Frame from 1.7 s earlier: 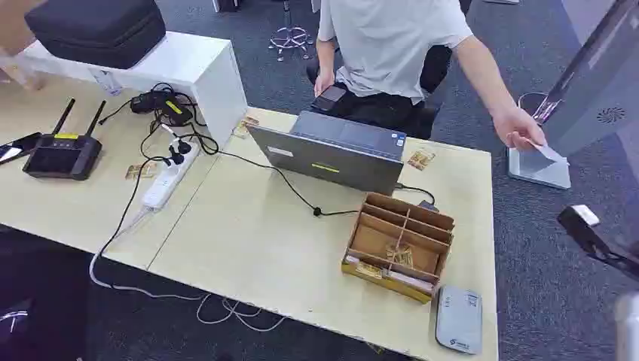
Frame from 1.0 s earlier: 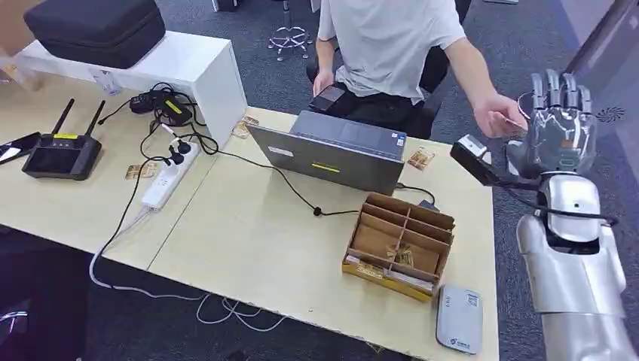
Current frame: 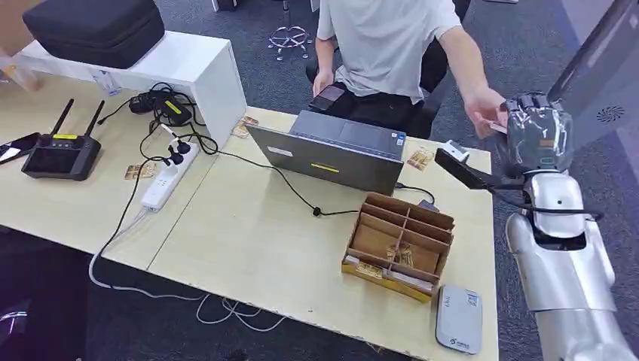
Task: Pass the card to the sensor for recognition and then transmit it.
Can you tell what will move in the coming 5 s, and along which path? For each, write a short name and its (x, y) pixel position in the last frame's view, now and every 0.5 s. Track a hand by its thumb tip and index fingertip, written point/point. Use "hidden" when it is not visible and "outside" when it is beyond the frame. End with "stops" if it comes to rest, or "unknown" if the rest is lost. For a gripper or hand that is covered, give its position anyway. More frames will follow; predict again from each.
white ID card: (505, 131) (504, 135) (504, 154) (507, 232) (494, 280) (473, 295) hidden hidden hidden hidden (447, 171)
robot hand: (501, 135)/(507, 108) (500, 142)/(506, 119) (500, 164)/(506, 145) (505, 241)/(514, 226) (492, 287)/(502, 276) (463, 301)/(468, 288) (451, 301)/(457, 288) (474, 236)/(478, 224) (488, 183)/(493, 169) (498, 138)/(505, 120) (474, 161)/(485, 109)
human hand on the right: (506, 123)/(496, 132) (427, 55)/(426, 58) (366, 1)/(372, 0) (378, 1)/(384, 0) (374, 1)/(381, 0) (372, 1)/(378, 0) (374, 3)/(381, 0) (409, 48)/(405, 51) (454, 86)/(448, 94) (498, 120)/(493, 133) (460, 152)/(470, 160)

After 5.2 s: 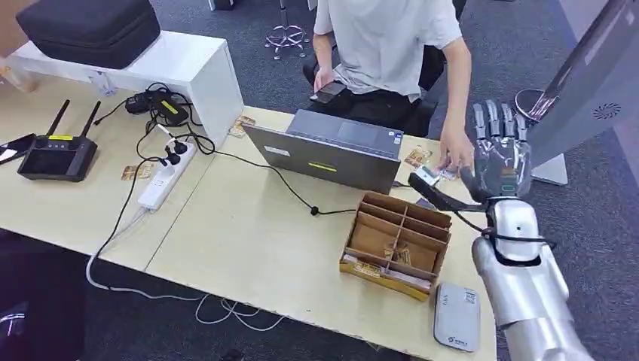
white ID card: (447, 171) (451, 163) (454, 162) (453, 160) stops
yellow-brown printed card: (368, 269) (368, 269) (368, 269) (368, 269) (368, 269) (368, 269) (368, 269) (368, 270) (364, 273) (361, 277) (371, 249)
robot hand: (464, 171)/(477, 105) (440, 236)/(462, 180) (419, 299)/(432, 238) (396, 305)/(403, 245) (372, 311)/(374, 252) (368, 305)/(370, 247) (365, 300)/(365, 242) (362, 294)/(361, 240) (362, 289)/(361, 251) (363, 283)/(360, 263) (373, 253)/(372, 238)
human hand on the right: (444, 165)/(460, 171) (419, 139)/(424, 157) (422, 143)/(432, 160) (421, 144)/(431, 160) (420, 145)/(430, 160) (421, 144)/(431, 160) (422, 144)/(432, 160) (422, 144)/(433, 160) (423, 143)/(434, 160) (424, 143)/(435, 160) (429, 143)/(436, 158)

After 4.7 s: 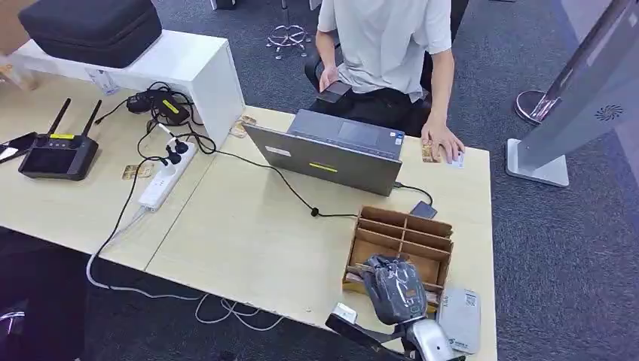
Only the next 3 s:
yellow-brown printed card: (359, 278) (379, 230) (399, 182) (439, 122) (475, 71) (428, 154) (431, 155)
robot hand: (363, 281)/(359, 267) (380, 234)/(381, 219) (397, 187)/(402, 170) (437, 130)/(444, 109) (472, 89)/(480, 65) (466, 118)/(490, 87) outside
human hand on the right: (424, 143)/(435, 160) (432, 143)/(437, 158) (439, 143)/(439, 156) (452, 107)/(447, 123) (462, 82)/(453, 100) (439, 127)/(441, 139) (426, 143)/(434, 152)

